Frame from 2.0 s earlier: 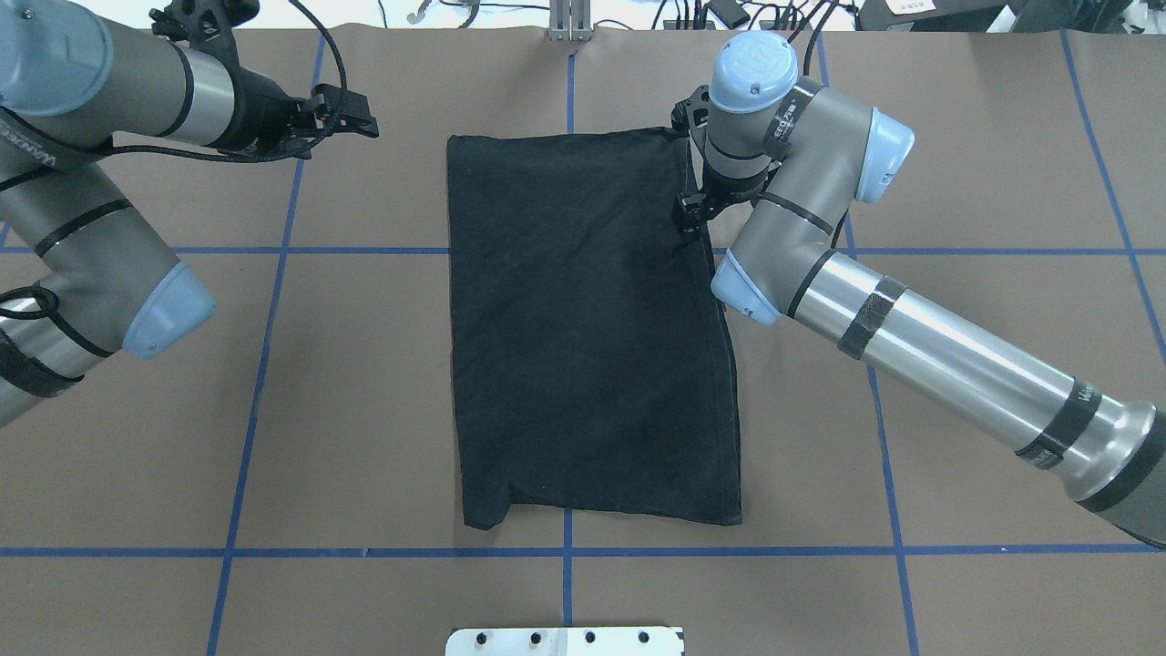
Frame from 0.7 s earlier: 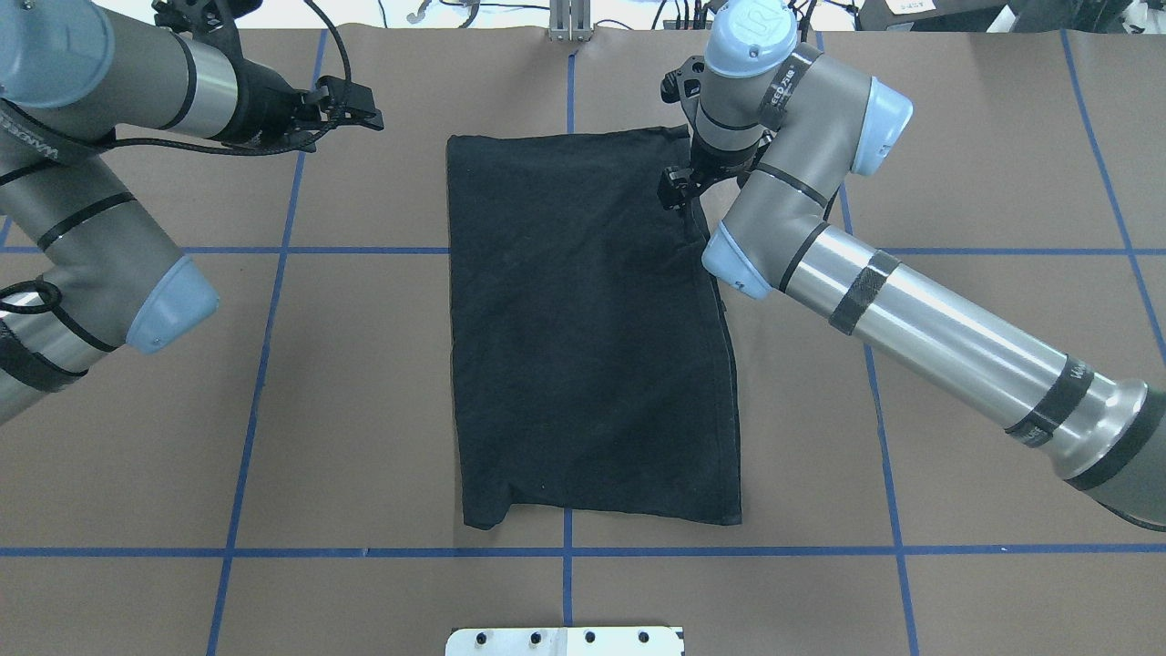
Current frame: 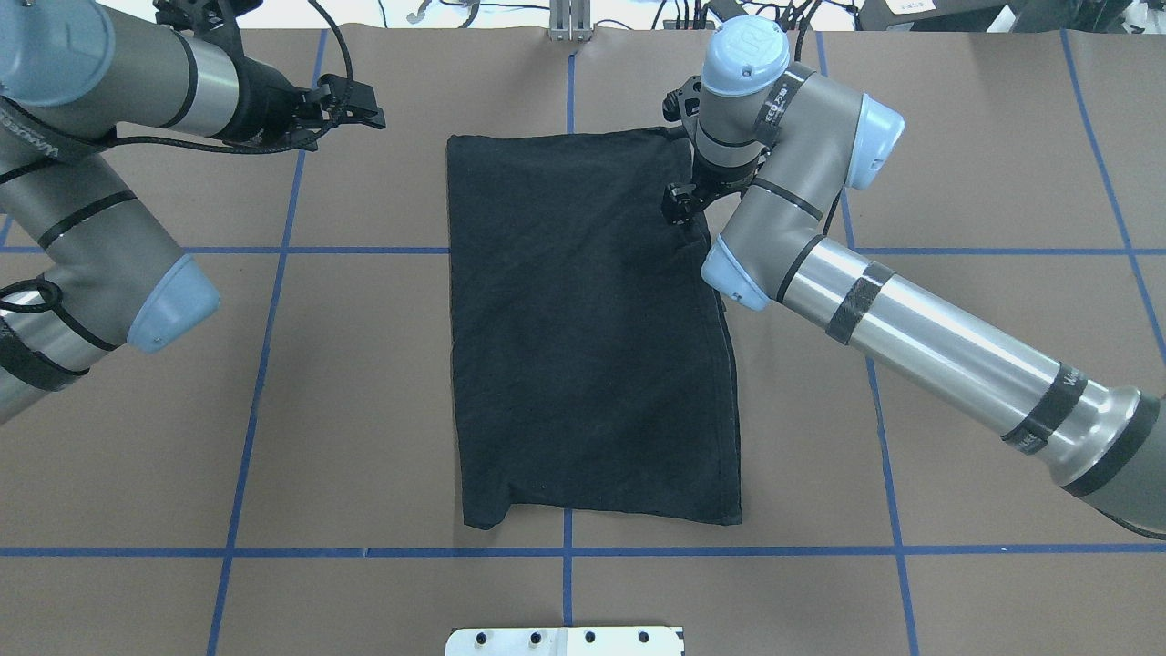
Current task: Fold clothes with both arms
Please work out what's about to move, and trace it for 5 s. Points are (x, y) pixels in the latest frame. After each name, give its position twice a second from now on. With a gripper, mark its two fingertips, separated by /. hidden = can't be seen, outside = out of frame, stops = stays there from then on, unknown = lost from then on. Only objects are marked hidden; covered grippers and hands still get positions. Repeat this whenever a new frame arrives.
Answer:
robot's left gripper: (317, 142)/(380, 122) (319, 140)/(382, 120) (320, 138)/(383, 118) (322, 151)/(385, 130) (349, 241)/(411, 213) (394, 388)/(449, 353) (430, 487)/(484, 451) (432, 518)/(487, 484) (452, 522)/(507, 489) (459, 520)/(508, 491) (465, 519)/(510, 493)
robot's right gripper: (687, 227)/(743, 205) (697, 226)/(753, 205) (699, 215)/(755, 196) (679, 209)/(740, 201) (686, 236)/(752, 242) (729, 289)/(797, 300) (736, 348)/(800, 356) (733, 358)/(797, 368) stops

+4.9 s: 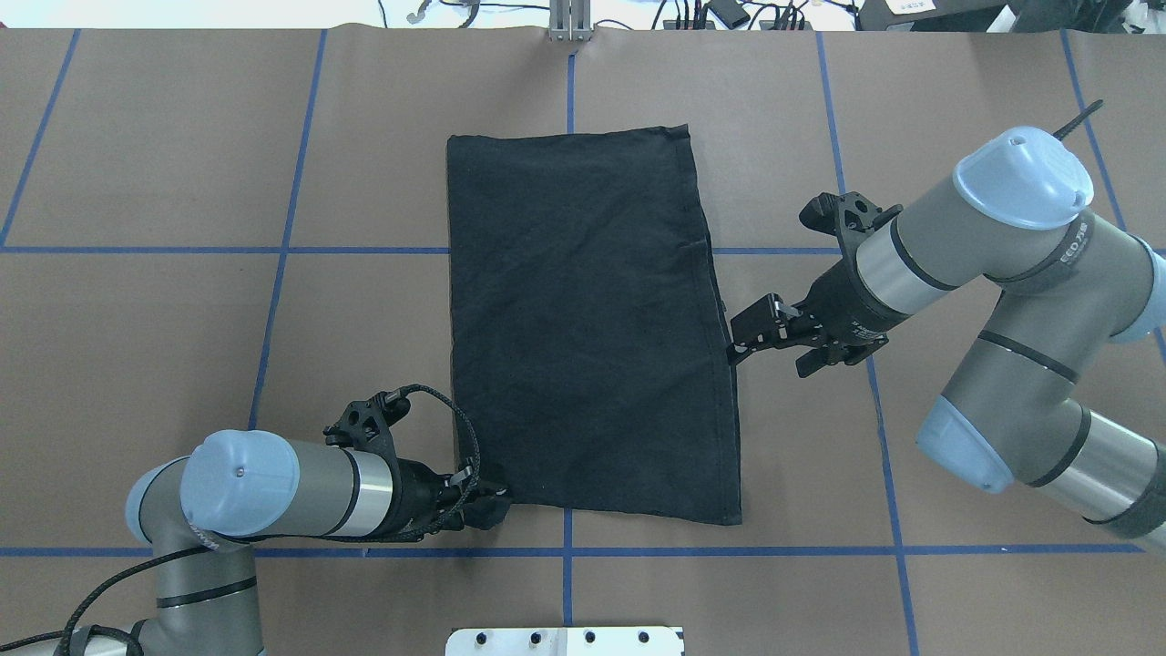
robot's left gripper: (463, 520)/(510, 493) (472, 518)/(512, 494) (478, 517)/(516, 495) (477, 517)/(515, 496) (478, 517)/(512, 498) (494, 513)/(500, 509) (494, 499)/(498, 497) stops
robot's right gripper: (731, 360)/(795, 370) (732, 359)/(796, 369) (733, 357)/(797, 368) (733, 357)/(796, 368) (731, 357)/(795, 367) (731, 357)/(795, 368) (723, 366)/(788, 380) (683, 407)/(749, 425) (664, 454)/(731, 472) (672, 466)/(738, 484) (672, 473)/(739, 491)

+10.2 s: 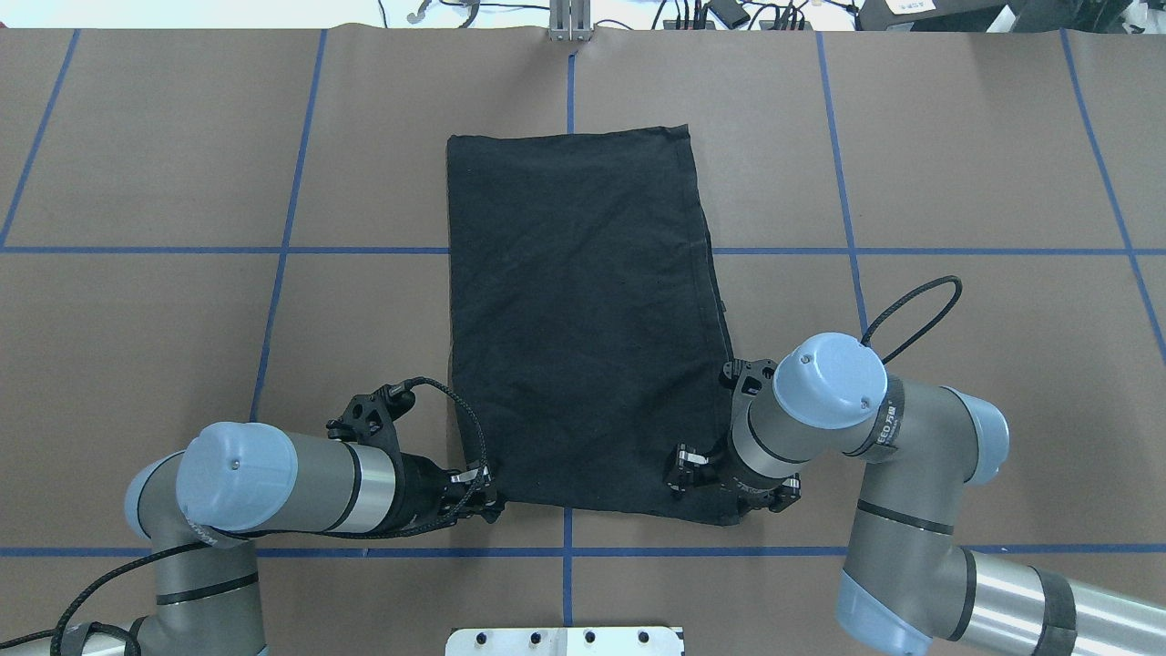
black cloth garment: (588, 328) (588, 328) (588, 328) (588, 327) (586, 325) (581, 331) (577, 354) (576, 360) (576, 332) (578, 307) (578, 285)
robot's left gripper: (497, 505)/(501, 502) (497, 505)/(501, 503) (497, 504)/(501, 502) (497, 503)/(501, 501) (497, 501)/(501, 499) (501, 499)/(504, 497) (481, 516)/(485, 514) (475, 530)/(479, 528) (472, 465)/(476, 462) (486, 339)/(490, 336) (476, 243)/(480, 241)
robot's right gripper: (678, 494)/(738, 508) (684, 493)/(730, 505) (684, 492)/(727, 503) (691, 494)/(710, 499) (699, 495)/(701, 495) (692, 502)/(694, 502) (695, 542)/(697, 542) (701, 534)/(703, 535) (726, 435)/(728, 436) (702, 338)/(704, 339) (693, 246)/(695, 247)

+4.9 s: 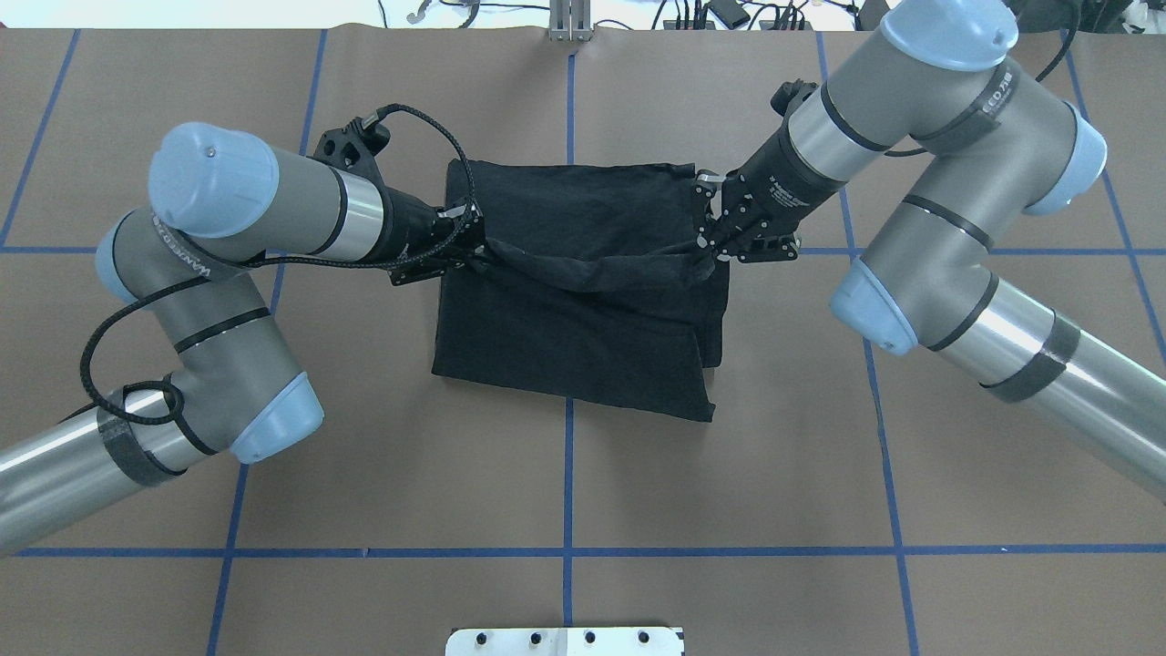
black cloth garment: (579, 288) (572, 271) (572, 264) (567, 256) (561, 247) stops
robot's left gripper: (483, 258)/(486, 256) (460, 206)/(464, 203) (470, 192)/(474, 190) (461, 186)/(464, 184) (441, 170)/(444, 168) (459, 156)/(462, 154) (475, 146)/(479, 143) (445, 130)/(473, 105) (413, 114)/(460, 69) (402, 115)/(451, 72) (390, 124)/(438, 83)
robot's right gripper: (695, 262)/(697, 263) (675, 193)/(677, 194) (664, 166)/(666, 167) (667, 167)/(668, 168) (680, 168)/(681, 169) (680, 164)/(681, 165) (677, 161)/(678, 162) (676, 131)/(703, 152) (643, 129)/(699, 171) (588, 186)/(651, 205) (606, 206)/(667, 196)

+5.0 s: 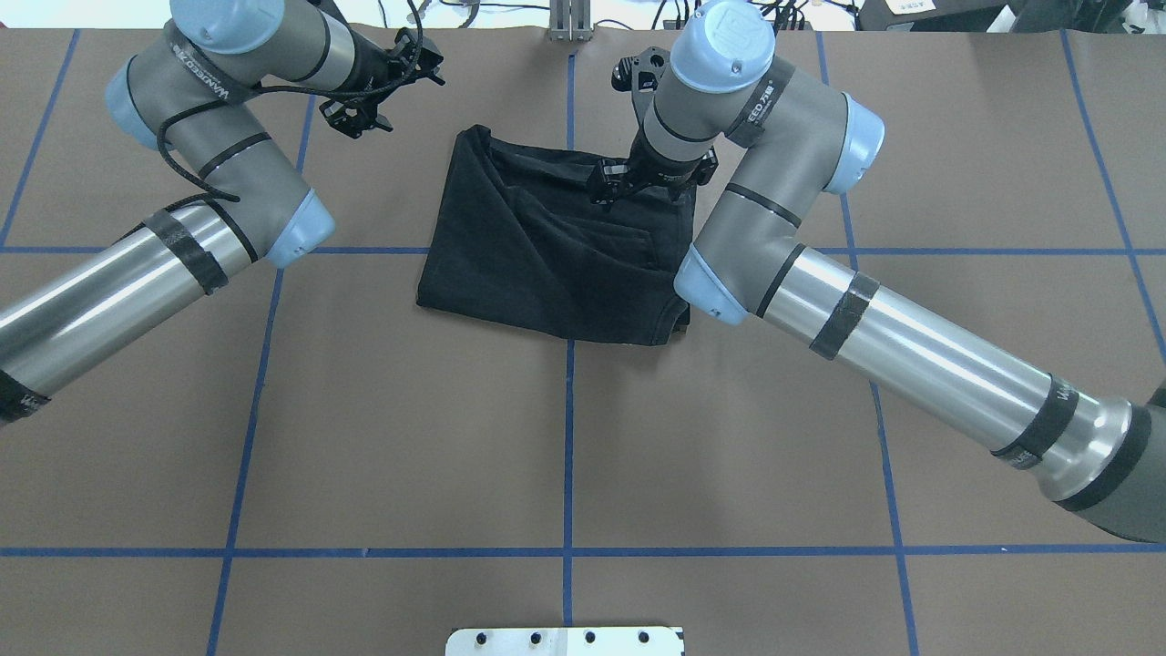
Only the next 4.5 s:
robot's right gripper: (607, 208)/(668, 197) (615, 225)/(667, 211) (626, 235)/(659, 224) (629, 236)/(658, 226) (632, 239)/(649, 234) (635, 240)/(652, 235) (639, 241)/(649, 238) (642, 230)/(643, 230) (647, 197)/(648, 196) (668, 182)/(668, 182)

